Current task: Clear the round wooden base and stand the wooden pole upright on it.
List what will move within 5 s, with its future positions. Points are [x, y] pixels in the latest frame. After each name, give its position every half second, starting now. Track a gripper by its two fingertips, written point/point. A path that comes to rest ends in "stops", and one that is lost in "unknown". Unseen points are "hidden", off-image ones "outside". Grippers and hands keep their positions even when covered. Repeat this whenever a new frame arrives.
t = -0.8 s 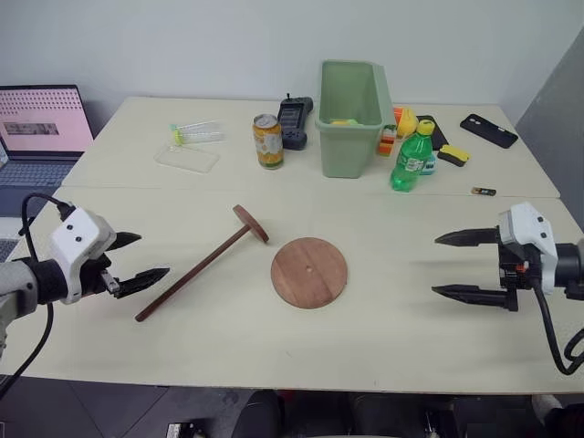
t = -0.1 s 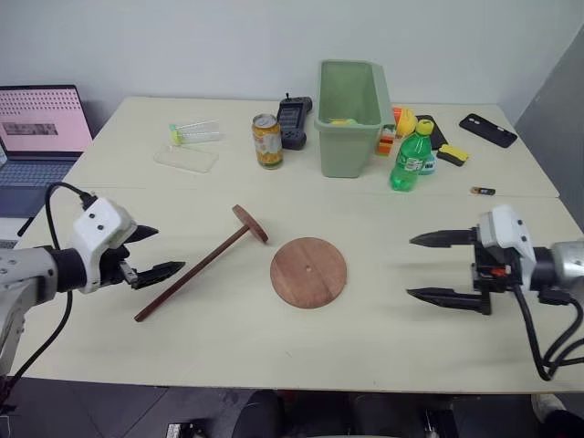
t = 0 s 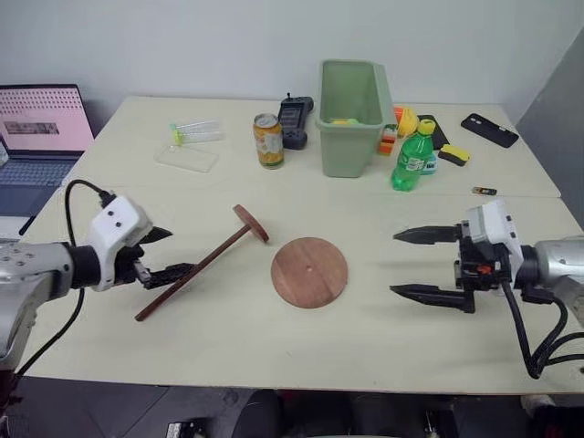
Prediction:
wooden pole with round top disc: [213, 255] [213, 255] [212, 254] [212, 253] [216, 231] [257, 180] [310, 160] [314, 181] [323, 191] stops
left gripper: [173, 234]/[200, 266] [209, 233]/[230, 260] [216, 236]/[232, 257] [224, 240]/[234, 254] [233, 224]/[239, 232] [277, 173]/[282, 179] [331, 147]/[337, 153] [333, 170]/[340, 176] [341, 183]/[349, 188] stops
right gripper: [392, 237]/[390, 287] [352, 254]/[346, 301] [348, 256]/[341, 306] [343, 259]/[336, 311] [345, 259]/[337, 311] [363, 250]/[351, 301] [374, 247]/[356, 296] [365, 259]/[347, 304] stops

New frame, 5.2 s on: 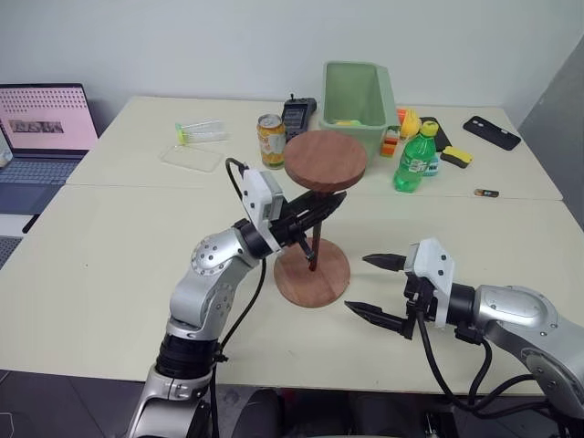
wooden pole with round top disc: [321, 196] [318, 198] [308, 198] [314, 201] [315, 201] [318, 200] [318, 201] [313, 204] [308, 208] stops
left gripper: [339, 187]/[347, 193] [336, 189]/[343, 194] [328, 187]/[335, 193] [333, 191]/[340, 196] [333, 191]/[341, 196] [336, 190]/[344, 196] [336, 191]/[345, 196] [331, 195]/[339, 201] [325, 199]/[333, 205] [318, 209]/[326, 218] [309, 230]/[317, 246]

